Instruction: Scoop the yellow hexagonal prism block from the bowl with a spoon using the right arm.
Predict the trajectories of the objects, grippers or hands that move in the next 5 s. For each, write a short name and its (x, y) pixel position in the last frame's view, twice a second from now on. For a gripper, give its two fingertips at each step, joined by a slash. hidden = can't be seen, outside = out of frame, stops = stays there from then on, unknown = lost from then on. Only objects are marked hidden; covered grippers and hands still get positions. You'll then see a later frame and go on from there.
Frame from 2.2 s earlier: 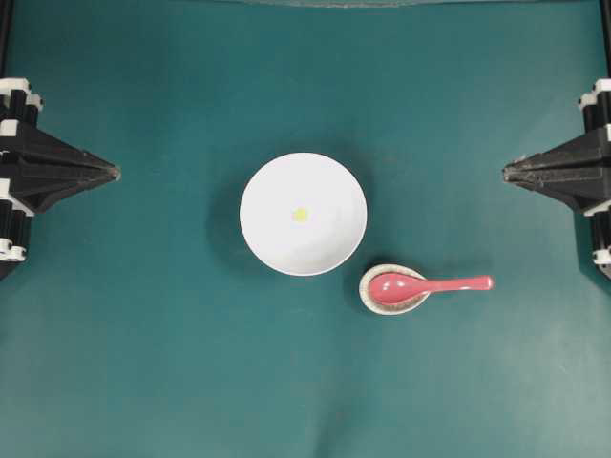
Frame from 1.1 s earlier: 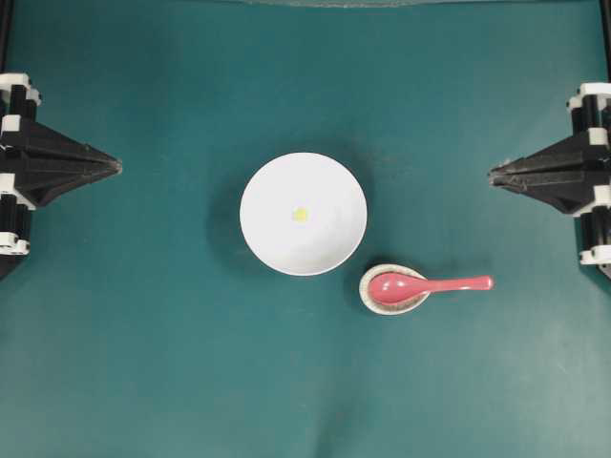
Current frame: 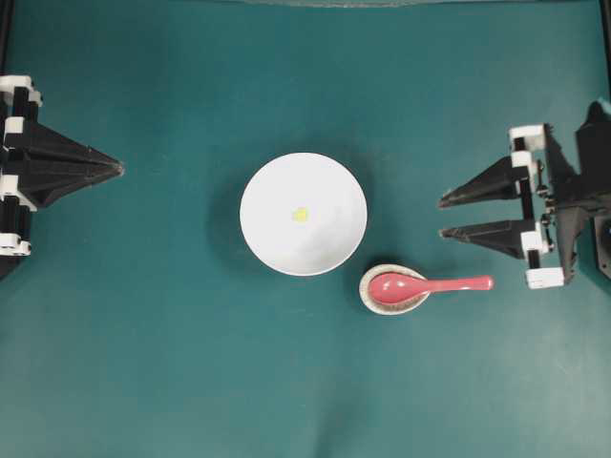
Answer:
red spoon: (427, 286) (427, 286) (427, 286) (427, 286) (427, 286) (426, 286) (420, 277) (404, 251) (388, 226) (368, 204) (349, 200)
robot's right gripper: (450, 248)/(445, 191) (452, 273)/(446, 221) (453, 292)/(448, 243) (451, 306)/(447, 258) (452, 307)/(448, 260) (452, 307)/(448, 260) (448, 300)/(445, 269) (441, 301)/(437, 268) (419, 262)/(419, 228) (389, 215)/(396, 187) (365, 214)/(374, 187)

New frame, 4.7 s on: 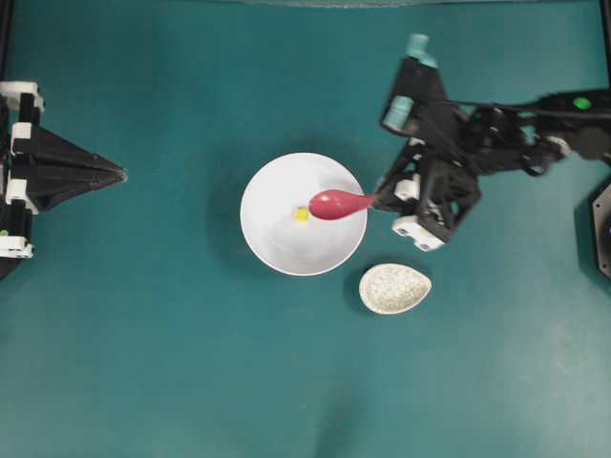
red spoon: (357, 202) (343, 199) (344, 203) (345, 207) (328, 206) (309, 203) (299, 201) (292, 198) (283, 196) (275, 188) (289, 176)
yellow hexagonal block: (300, 215) (300, 215) (300, 215) (300, 215) (284, 211) (267, 208) (257, 205) (251, 202) (243, 198) (234, 188) (250, 175)
robot's right gripper: (376, 215)/(385, 188) (362, 209)/(373, 182) (367, 213)/(378, 186) (365, 221)/(376, 194) (341, 224)/(352, 197) (320, 215)/(331, 188) (309, 211)/(321, 184) (303, 208)/(315, 181) (297, 208)/(309, 180) (286, 197)/(297, 167) (303, 186)/(313, 155)

